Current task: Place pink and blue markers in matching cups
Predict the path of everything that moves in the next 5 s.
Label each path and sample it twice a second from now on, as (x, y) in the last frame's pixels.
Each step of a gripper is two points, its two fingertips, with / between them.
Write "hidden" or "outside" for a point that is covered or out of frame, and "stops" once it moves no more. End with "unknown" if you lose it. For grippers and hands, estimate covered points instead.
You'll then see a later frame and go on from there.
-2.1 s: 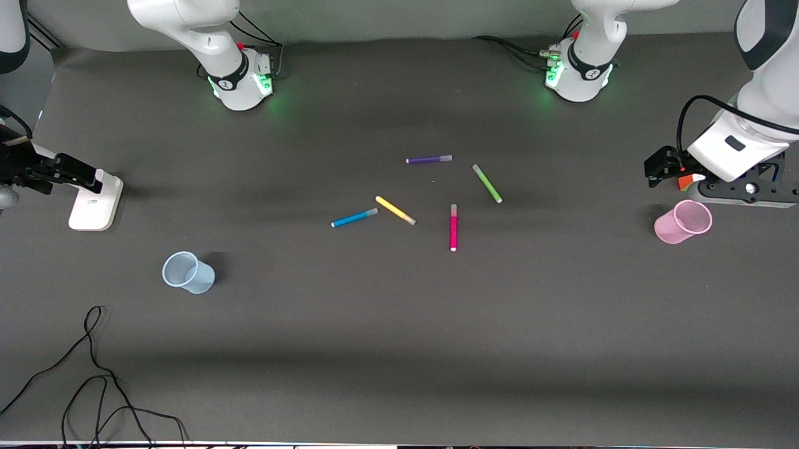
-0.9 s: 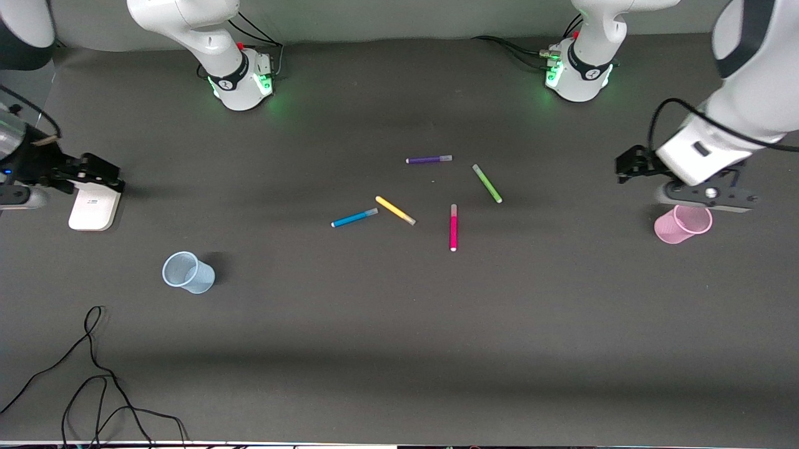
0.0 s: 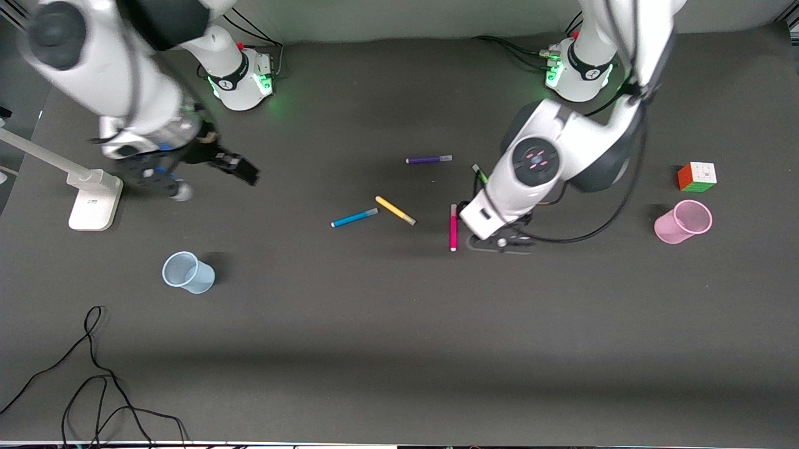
pink marker: (453, 227) hidden hidden hidden hidden hidden hidden (640, 191) (659, 200) (693, 215) (705, 218)
robot's left gripper: (466, 221)/(504, 224) (438, 227)/(472, 231) (437, 230)/(468, 234) (445, 231)/(464, 234) (453, 234)/(459, 235) (495, 218)/(502, 219) (566, 182)/(574, 183) (639, 189)/(647, 193) (647, 189)/(655, 193) (697, 207)/(704, 212) (700, 216)/(706, 222)
robot's right gripper: (218, 164)/(255, 181) (304, 150)/(331, 178) (331, 149)/(348, 182) (339, 156)/(355, 187) (338, 167)/(351, 197) (345, 189)/(357, 217) (350, 201)/(362, 227) (361, 201)/(372, 227) (362, 203)/(372, 227) (366, 211)/(371, 223) (368, 215)/(370, 220)

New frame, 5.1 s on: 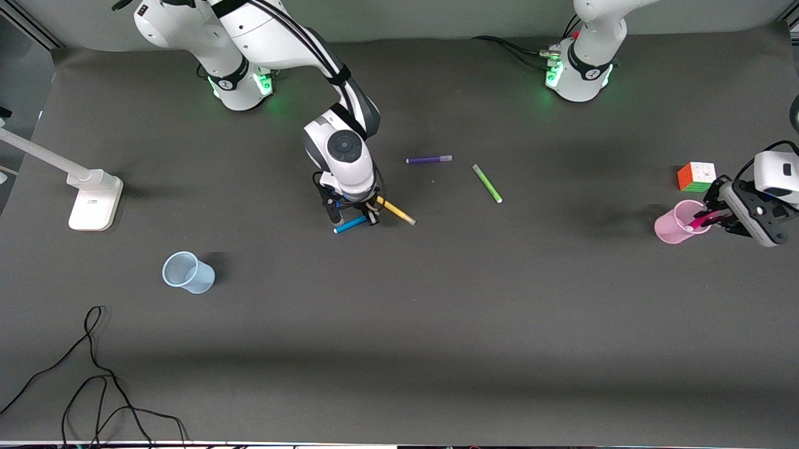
pink marker: (707, 218) (696, 222) (691, 215) (691, 212) (694, 214) (683, 219) (673, 224) stops
blue marker: (356, 222) (343, 223) (302, 224) (231, 226) (151, 241) (134, 243) (119, 246) (144, 253) (168, 250) (174, 251) (179, 251)
robot's left gripper: (698, 216)/(703, 223) (684, 221)/(687, 228) (674, 212)/(676, 219) (672, 210)/(674, 217) (676, 208)/(679, 222) (682, 213)/(685, 226) (714, 211)/(718, 222) (722, 193)/(730, 202) (687, 189)/(699, 196) (655, 187)/(672, 192) (623, 165)/(673, 172)
robot's right gripper: (368, 215)/(370, 220) (356, 214)/(359, 219) (319, 207)/(323, 212) (247, 204)/(253, 208) (146, 217)/(154, 218) (103, 219)/(111, 218) (116, 224)/(124, 223) (141, 233)/(148, 233) (162, 233)/(167, 233) (169, 234)/(174, 234) (172, 233)/(177, 234)

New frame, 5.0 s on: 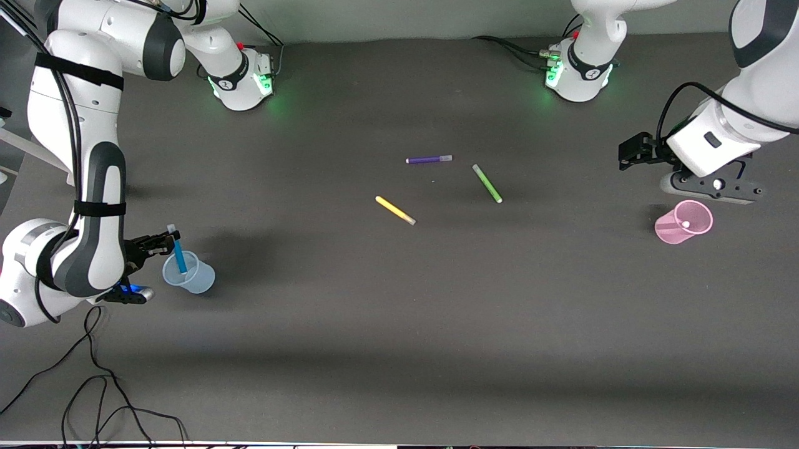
blue marker: (178, 251) (180, 253) (184, 262) (189, 270) stops
robot's left gripper: (623, 166)/(672, 173) (620, 161)/(669, 166) (618, 161)/(669, 167) (642, 167)/(696, 176) stops
robot's right gripper: (172, 233)/(177, 234) (173, 236)/(178, 236) (174, 239)/(179, 239) (163, 242)/(187, 242) (147, 247)/(178, 246) (125, 238)/(161, 241) (110, 231)/(150, 235) (95, 214)/(137, 218) (65, 200)/(106, 205) (71, 199)/(112, 203) (58, 197)/(101, 202)

